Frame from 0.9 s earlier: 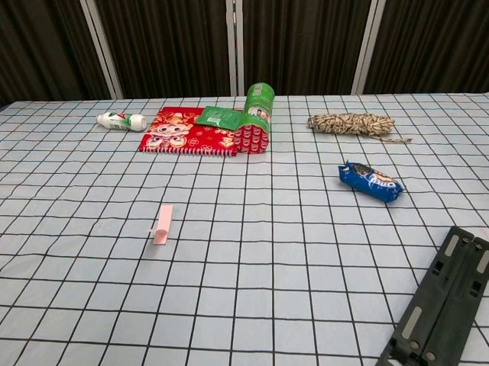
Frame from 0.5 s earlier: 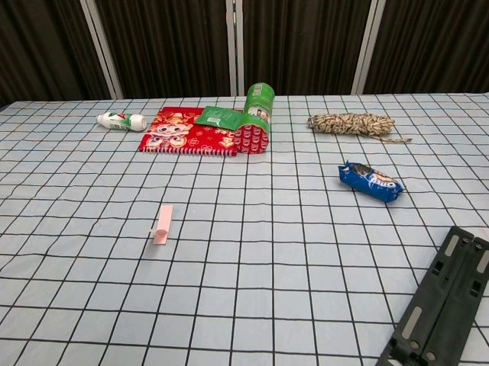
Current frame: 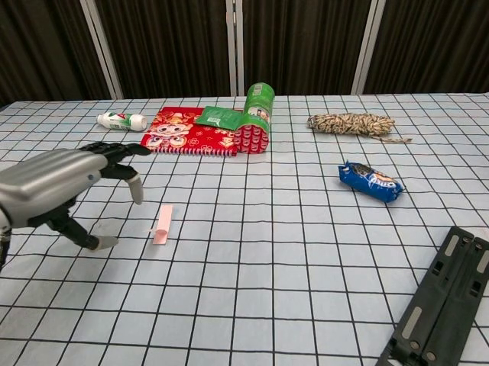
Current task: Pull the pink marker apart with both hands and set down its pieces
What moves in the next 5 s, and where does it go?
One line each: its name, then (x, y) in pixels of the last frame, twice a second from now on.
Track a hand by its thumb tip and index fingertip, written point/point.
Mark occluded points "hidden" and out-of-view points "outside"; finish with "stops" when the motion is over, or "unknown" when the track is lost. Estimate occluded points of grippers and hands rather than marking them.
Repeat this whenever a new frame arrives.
pink paper marker strip: (163, 224) (163, 224) (163, 224) (164, 223) (166, 193) (228, 88) (287, 59) (302, 62) (317, 55) (325, 51) (328, 50)
light blue paper strip: hidden hidden hidden hidden (169, 204) (228, 116) (285, 90) (299, 95) (316, 90) (326, 85) (331, 83)
left hand: (117, 241)/(139, 203) (151, 242)/(159, 223) (150, 232)/(154, 223) (154, 225)/(157, 225) (165, 180)/(167, 181) (227, 79)/(231, 79) (286, 48)/(289, 44) (300, 51)/(303, 48) (316, 44)/(319, 40) (324, 40)/(326, 36) (327, 40)/(329, 36)
right hand: outside outside outside outside outside (484, 95)/(469, 59) (377, 115)/(376, 80) (343, 116)/(348, 85) (329, 120)/(338, 95) (334, 110)/(344, 95) (336, 107)/(346, 96)

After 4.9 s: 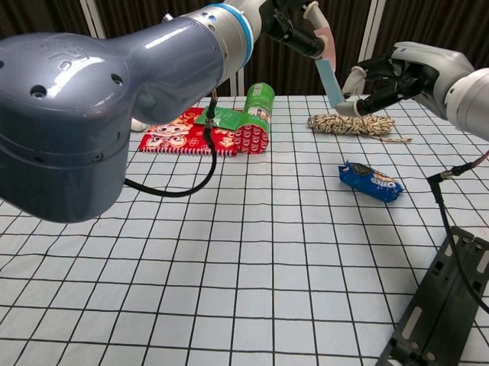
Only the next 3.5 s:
pink paper marker strip: (327, 50) (334, 53) (334, 53) (333, 51) (316, 30) (217, 53) (180, 184) (180, 184)
light blue paper strip: (330, 83) (336, 84) (336, 83) (340, 87) (360, 129) (370, 158) (363, 219) (363, 219)
left hand: (325, 39)/(328, 35) (332, 43)/(334, 38) (332, 44)/(334, 39) (332, 44)/(333, 38) (311, 17)/(315, 14) (209, 40)/(214, 36) (96, 115)/(109, 21) outside
right hand: (336, 108)/(345, 96) (336, 105)/(346, 94) (337, 101)/(347, 93) (340, 105)/(351, 98) (363, 143)/(371, 135) (377, 169)/(385, 161) (409, 181)/(385, 101) outside

